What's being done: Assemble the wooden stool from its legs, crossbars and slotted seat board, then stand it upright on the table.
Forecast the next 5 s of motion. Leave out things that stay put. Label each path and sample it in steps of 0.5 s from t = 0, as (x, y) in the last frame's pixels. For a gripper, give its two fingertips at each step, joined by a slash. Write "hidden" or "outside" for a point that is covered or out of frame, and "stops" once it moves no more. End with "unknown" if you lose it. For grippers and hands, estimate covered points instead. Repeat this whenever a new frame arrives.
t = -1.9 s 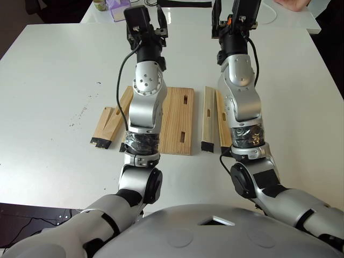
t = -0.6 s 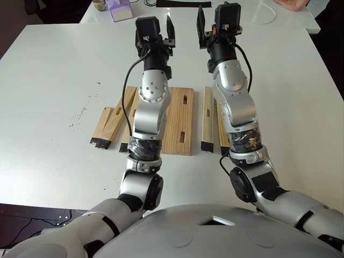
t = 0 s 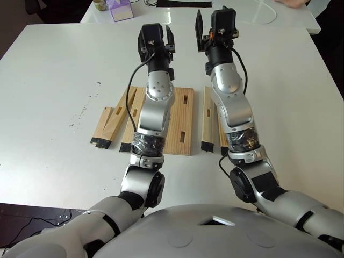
short wooden crossbar: (102, 126) (102, 126) (102, 126) (102, 126) (101, 126) (98, 127) (96, 128) (108, 43) (159, 4) (194, 11) (202, 28)
left gripper: (142, 27)/(167, 25) (128, 19)/(157, 17) (104, 69)/(125, 71) (94, 102)/(108, 108) (98, 111)/(110, 117) (92, 122)/(101, 127) (86, 132)/(93, 138) (101, 45)/(110, 46) (147, 4)/(159, 4) (180, 15)/(191, 18) (188, 40)/(197, 48)
right gripper: (199, 9)/(224, 6) (208, 11)/(233, 10) (226, 22)/(250, 23) (241, 32)/(263, 35) (251, 38)/(272, 43) (262, 43)/(282, 49) (273, 47)/(293, 55) (253, 29)/(273, 34) (235, 9)/(253, 10) (222, 4)/(233, 2) (212, 11)/(215, 6)

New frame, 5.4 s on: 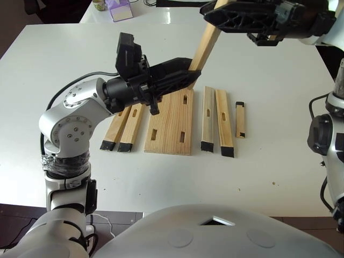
short wooden crossbar: (209, 41) (218, 46) (237, 81) (233, 102) (232, 105) (232, 105) (232, 106) (232, 105) (233, 108) (234, 103) (234, 97)
wooden leg with black tip: (225, 123) (225, 123) (225, 123) (225, 123) (226, 123) (226, 123) (226, 124) (226, 122) (226, 124) (226, 119) (226, 113)
left gripper: (194, 61)/(201, 73) (189, 56)/(197, 70) (178, 30)/(195, 31) (166, 41)/(184, 40) (165, 46)/(182, 44) (167, 47)/(184, 45) (168, 49)/(185, 47) (170, 49)/(186, 47) (169, 49)/(186, 46) (166, 48)/(182, 44) (164, 48)/(179, 44)
right gripper: (204, 17)/(200, 10) (213, 32)/(211, 23) (230, 79)/(231, 70) (226, 103)/(227, 94) (226, 106)/(226, 96) (226, 105)/(226, 96) (225, 107)/(226, 98) (225, 105)/(226, 96) (222, 116)/(224, 107) (231, 92)/(235, 80) (233, 65)/(239, 50)

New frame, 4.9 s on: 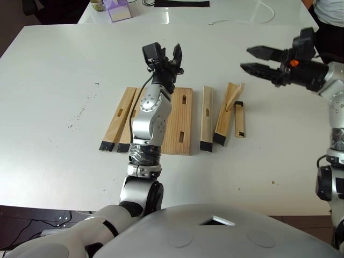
short wooden crossbar: (235, 97) (232, 97) (232, 97) (232, 97) (232, 97) (232, 97) (233, 96) (232, 96) (232, 96) (234, 84) (241, 52)
wooden leg with black tip: (226, 113) (226, 113) (226, 113) (226, 113) (226, 113) (226, 113) (226, 113) (226, 113) (225, 113) (229, 100) (237, 65)
left gripper: (163, 47)/(178, 43) (167, 51)/(181, 47) (165, 50)/(179, 46) (163, 49)/(177, 45) (163, 48)/(178, 43) (154, 47)/(168, 41) (138, 46)/(151, 38) (139, 40)/(153, 31) (140, 34)/(155, 24) (143, 27)/(158, 17) (146, 16)/(164, 10)
right gripper: (240, 66)/(246, 50) (202, 63)/(211, 51) (205, 51)/(215, 39) (207, 38)/(219, 27) (204, 44)/(215, 32) (199, 88)/(209, 75) (199, 122)/(207, 110) (205, 123)/(215, 115) (211, 123)/(223, 120) (219, 106)/(232, 105) (230, 62)/(241, 61)

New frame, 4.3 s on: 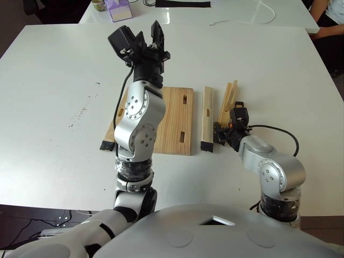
short wooden crossbar: (232, 96) (238, 65) (245, 33) (250, 8) (250, 12) (250, 17) (251, 17) (253, 14) (225, 16) (197, 19) (184, 83)
wooden leg with black tip: (225, 113) (234, 79) (242, 44) (245, 19) (228, 31) (210, 43) (204, 47) (206, 45) (182, 40) (157, 35) (134, 73)
left gripper: (141, 31)/(156, 20) (145, 20)/(162, 13) (148, 9)/(167, 6) (154, 0)/(174, 0) (174, 0)/(191, 1) (194, 0)/(207, 2) (205, 1)/(213, 5) (212, 4)/(210, 9) (185, 11)/(189, 17) (159, 19)/(169, 26) (149, 63)/(150, 82)
right gripper: (215, 123)/(228, 123) (226, 80)/(237, 79) (236, 36)/(247, 35) (243, 8)/(253, 6) (234, 43)/(242, 33) (225, 78)/(231, 61) (222, 90)/(228, 71) (224, 87)/(229, 69) (241, 82)/(248, 68) (258, 77)/(266, 68) (299, 59)/(314, 63)

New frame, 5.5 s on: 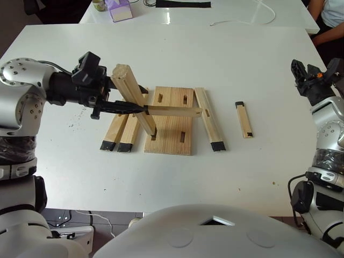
short wooden crossbar: (174, 111) (171, 112) (173, 114) (172, 126) (181, 118) (181, 120) (174, 118) stops
slotted wooden seat board: (170, 120) (170, 120) (170, 120) (170, 124) (177, 114) (181, 117) (178, 114) stops
wooden leg with black tip: (135, 100) (135, 103) (137, 105) (134, 124) (145, 120) (145, 118) (138, 113) stops
left gripper: (148, 92)/(147, 110) (147, 95)/(146, 111) (149, 97)/(148, 113) (146, 115)/(146, 133) (155, 112)/(157, 130) (156, 110)/(156, 127) (145, 97)/(147, 120) outside (97, 98)/(113, 101) (110, 119)/(125, 123) (107, 133)/(123, 136)
right gripper: (293, 60)/(309, 64) (290, 56)/(305, 61) (288, 56)/(303, 61) (288, 59)/(303, 63) (275, 64)/(290, 67) (264, 70)/(278, 74) (278, 78)/(291, 83) (278, 72)/(292, 77) (266, 84)/(279, 90) (276, 87)/(290, 94) (281, 93)/(295, 101)

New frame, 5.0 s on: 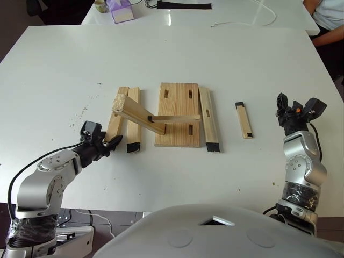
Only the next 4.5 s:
wooden leg with black tip: (117, 119) (101, 47) hidden (178, 20) (184, 21) (191, 19) (223, 47) (238, 74) (228, 87) (219, 99)
left gripper: (107, 133)/(123, 136) (94, 66)/(110, 63) (105, 10)/(124, 8) (138, 26)/(156, 41) (156, 43)/(170, 66) (154, 41)/(166, 61) (104, 32)/(115, 34) (80, 39)/(94, 29) (95, 56)/(109, 47) (110, 73)/(124, 64)
right gripper: (281, 93)/(295, 101) (278, 42)/(297, 44) (231, 5)/(246, 5) outside outside (231, 0)/(234, 0) (236, 35)/(240, 26) (233, 67)/(236, 52) (222, 83)/(223, 67) (210, 99)/(210, 82)

